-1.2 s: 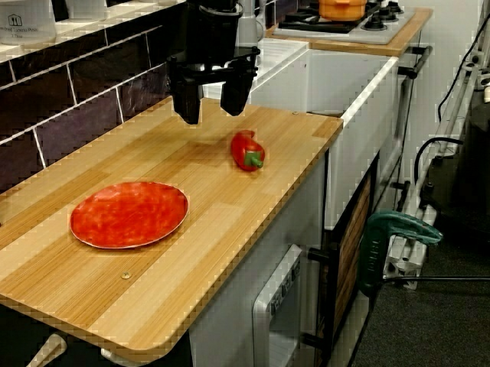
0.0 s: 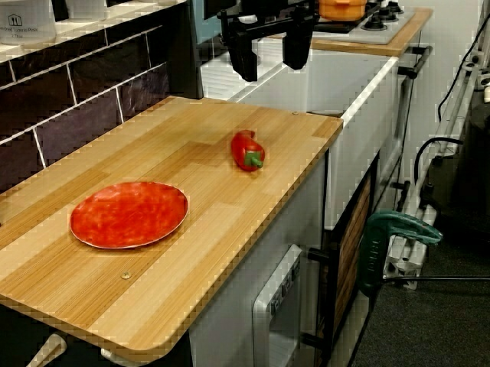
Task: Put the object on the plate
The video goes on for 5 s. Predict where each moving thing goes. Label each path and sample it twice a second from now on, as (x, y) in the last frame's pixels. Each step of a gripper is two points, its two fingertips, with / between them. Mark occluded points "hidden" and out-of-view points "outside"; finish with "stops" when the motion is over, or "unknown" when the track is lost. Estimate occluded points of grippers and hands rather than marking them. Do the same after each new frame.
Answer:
red toy pepper: (247, 151) (248, 150) (251, 150) (256, 149) (263, 148) (263, 148) (262, 144) (261, 139) (238, 140) (183, 151) (129, 162)
black robot gripper: (250, 80)/(295, 68) (244, 104)/(287, 93) (238, 126)/(281, 117) (232, 144)/(275, 136) (231, 146)/(274, 138) (234, 149)/(276, 141) (236, 147)/(273, 139) (238, 143)/(268, 136) (216, 145)/(243, 138) (158, 155)/(188, 147) (100, 166)/(132, 156)

